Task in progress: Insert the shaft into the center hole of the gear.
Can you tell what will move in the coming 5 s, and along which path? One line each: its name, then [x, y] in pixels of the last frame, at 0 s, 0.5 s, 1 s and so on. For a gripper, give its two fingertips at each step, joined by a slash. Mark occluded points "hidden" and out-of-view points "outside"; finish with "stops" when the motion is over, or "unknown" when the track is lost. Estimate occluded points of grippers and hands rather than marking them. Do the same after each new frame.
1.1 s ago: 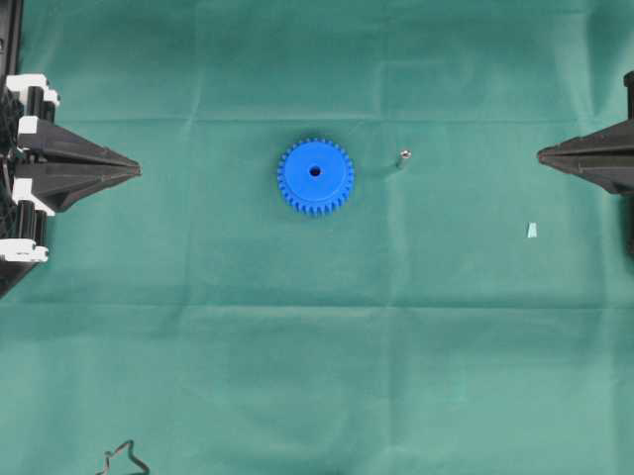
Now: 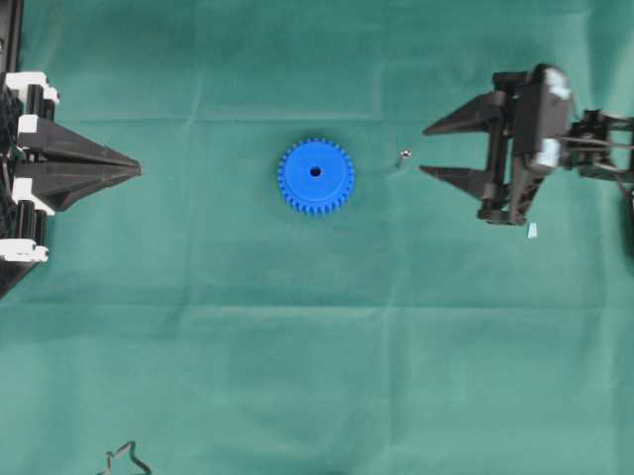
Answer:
small metal shaft: [404, 158] [404, 158] [404, 158] [403, 156] [399, 149] [374, 151] [335, 159] [315, 166] stops
right gripper: [422, 133]/[419, 168] [408, 137]/[403, 175] [402, 141]/[398, 172] [399, 147]/[399, 160] [394, 139]/[394, 153] [369, 141]/[369, 155] [330, 152]/[329, 166] [310, 159]/[309, 173] [309, 158]/[308, 172] stops

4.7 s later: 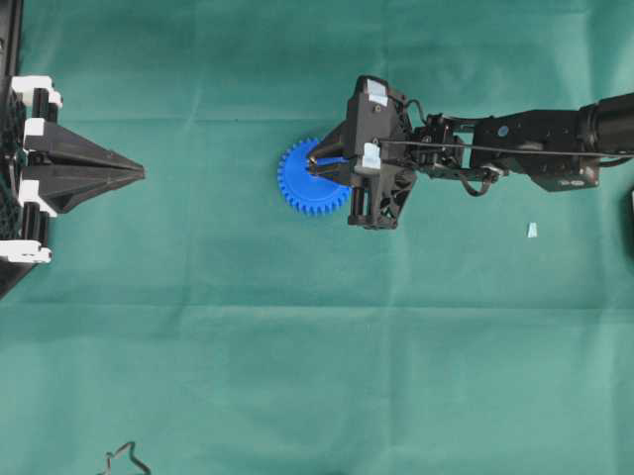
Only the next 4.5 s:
right gripper: [307, 156]/[306, 169] [306, 154]/[306, 168] [310, 162]/[309, 175] [310, 162]/[309, 175] [311, 148]/[308, 190] [358, 120]/[355, 172] [408, 97]/[404, 156] [439, 104]/[435, 161] stops

